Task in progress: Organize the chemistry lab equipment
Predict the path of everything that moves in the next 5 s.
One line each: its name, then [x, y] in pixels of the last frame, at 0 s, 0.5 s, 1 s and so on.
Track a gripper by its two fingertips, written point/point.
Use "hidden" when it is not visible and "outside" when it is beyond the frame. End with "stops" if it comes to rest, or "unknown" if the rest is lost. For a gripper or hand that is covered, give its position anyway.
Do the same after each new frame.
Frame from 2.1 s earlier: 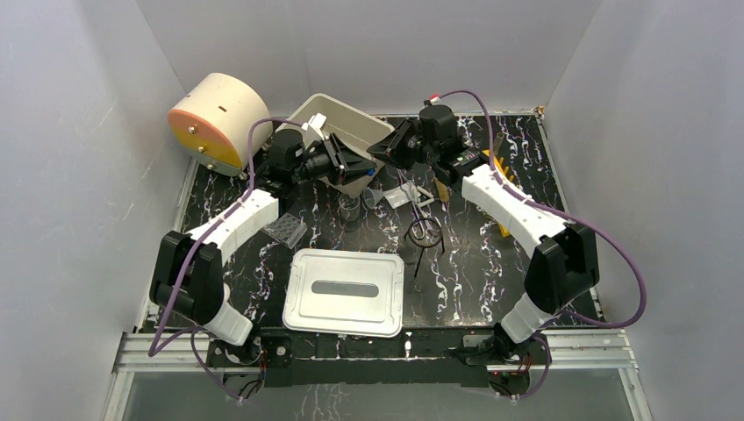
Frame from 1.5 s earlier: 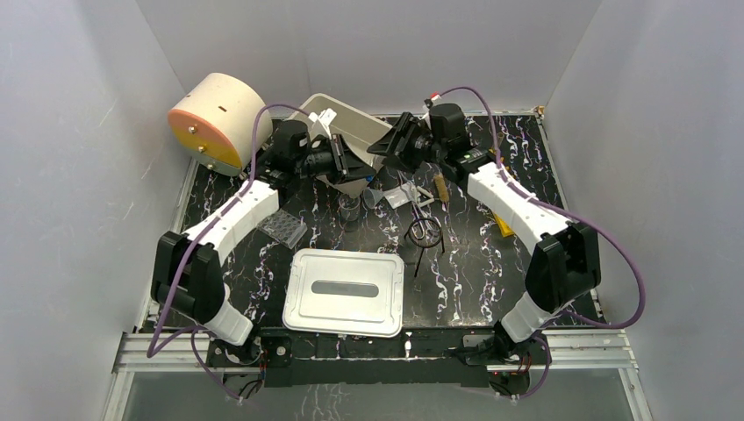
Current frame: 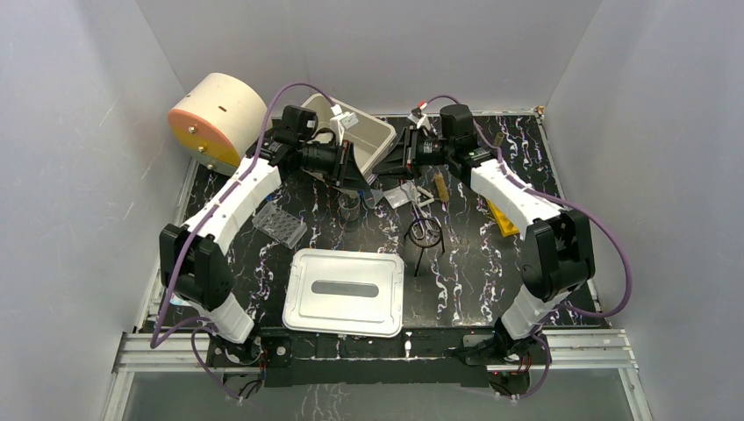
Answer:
blue-capped test tube: [373, 183] [377, 158] [374, 139] [375, 137] [376, 135] [377, 136] [379, 140] [342, 159] [306, 176] hidden hidden
robot's left gripper: [369, 188]/[371, 189] [370, 167]/[381, 164] [364, 142]/[372, 133] [365, 138]/[368, 132] [370, 140]/[372, 137] [371, 140]/[373, 137] [371, 139]/[373, 138] [336, 153]/[339, 152] [267, 193]/[270, 191] [265, 200]/[268, 199] [271, 199]/[274, 198]
robot's right gripper: [373, 170]/[374, 172] [380, 150]/[381, 152] [383, 129]/[383, 132] [386, 128]/[386, 131] [387, 128]/[387, 131] [387, 130]/[387, 133] [387, 130]/[387, 137] [394, 140]/[401, 158] [399, 147]/[408, 161] [401, 151]/[411, 165] [404, 151]/[413, 165]

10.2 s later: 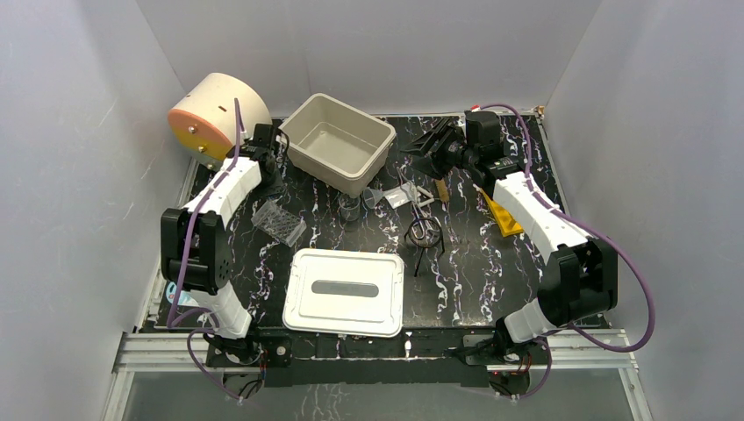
robot's left gripper: [267, 197]/[271, 196] [267, 196]/[273, 195] [267, 196]/[275, 194] [267, 183]/[275, 181] [270, 184]/[275, 183] [270, 187]/[273, 186] [270, 191]/[273, 191] [270, 193]/[273, 192] [278, 175]/[292, 171] [306, 192]/[332, 185] [312, 188]/[340, 182]
robot's right gripper: [403, 149]/[412, 163] [403, 149]/[412, 163] [403, 149]/[412, 163] [403, 149]/[412, 163] [403, 152]/[412, 166] [403, 153]/[412, 167] [403, 153]/[412, 167] [403, 153]/[412, 167] [403, 153]/[414, 166] [396, 183]/[419, 186] [424, 208]/[451, 208]

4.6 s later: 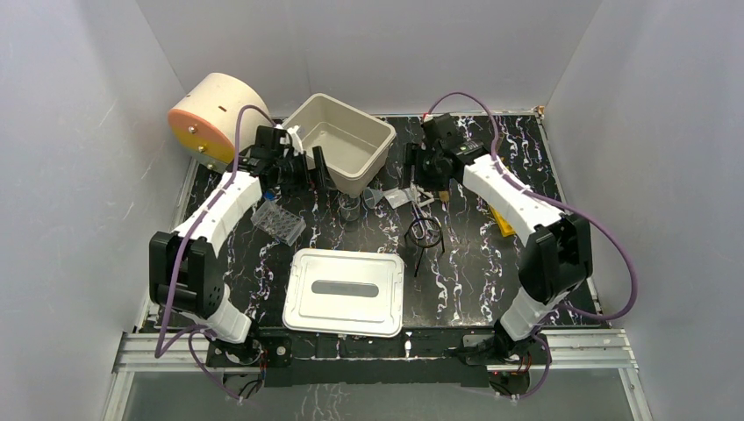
black wire tripod stand: [424, 240] [424, 240] [424, 229] [418, 210] [373, 135] [354, 127] [358, 143] [359, 145] [359, 149] [355, 149] [352, 147]
robot's left gripper: [309, 193]/[336, 187] [312, 187]/[340, 181] [308, 185]/[337, 178] [308, 183]/[336, 175] [293, 175]/[323, 163] [268, 165]/[301, 151] [271, 169]/[304, 156] [273, 169]/[305, 156] [275, 169]/[307, 156] [280, 170]/[312, 158] [311, 146]/[339, 137]
robot's right gripper: [402, 187]/[426, 189] [426, 214]/[453, 215] [433, 232]/[447, 232] [442, 225]/[442, 225] [430, 158]/[430, 158] [373, 104]/[373, 104] [371, 135]/[371, 135] [381, 137]/[381, 137] [374, 142]/[376, 141] [367, 143]/[377, 139] [364, 138]/[367, 138]

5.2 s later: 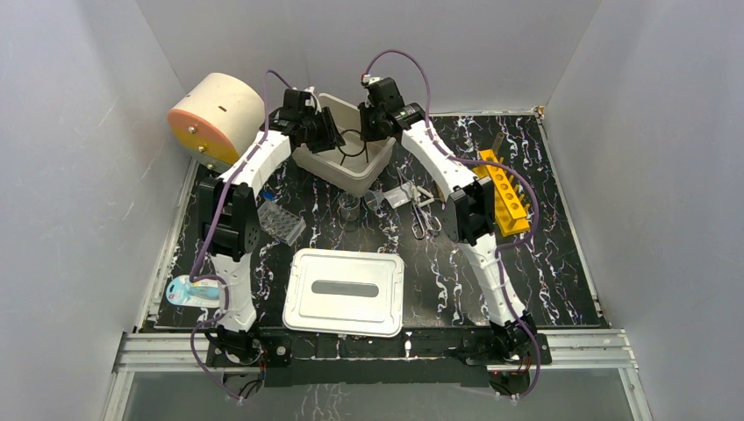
robot's left gripper: [335, 147]/[344, 143] [336, 141]/[340, 140] [347, 147]/[350, 144] [335, 139]/[351, 130] [313, 135]/[339, 126] [312, 196]/[342, 200] [333, 204]/[360, 212] [335, 205]/[359, 211] [341, 202]/[358, 206] [334, 188]/[352, 192] [329, 138]/[349, 140]
robot's right gripper: [363, 137]/[365, 137] [365, 133]/[375, 133] [379, 103]/[393, 103] [389, 141]/[403, 142] [399, 177]/[419, 177] [393, 190]/[413, 192] [397, 201]/[416, 205] stops

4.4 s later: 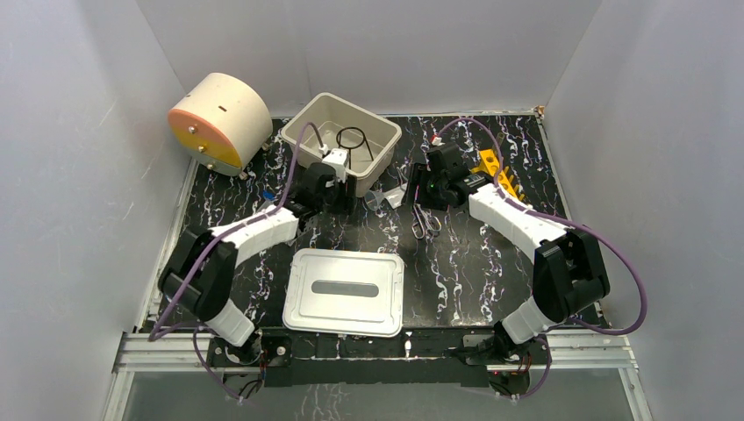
robot's left gripper: [338, 196]/[355, 200] [331, 170]/[350, 174] [317, 122]/[336, 123] [319, 125]/[336, 125] [323, 135]/[338, 134] [324, 134]/[343, 133] [319, 120]/[342, 117] [297, 92]/[330, 87] [292, 155]/[322, 144] [293, 162]/[323, 150] [293, 162]/[323, 150]
robot's right gripper: [404, 201]/[423, 204] [401, 202]/[419, 206] [406, 198]/[425, 200] [414, 184]/[434, 183] [415, 185]/[436, 183] [415, 188]/[435, 186] [415, 191]/[435, 190] [413, 201]/[434, 199] [412, 205]/[423, 202] [411, 215]/[425, 212] [415, 217]/[425, 213]

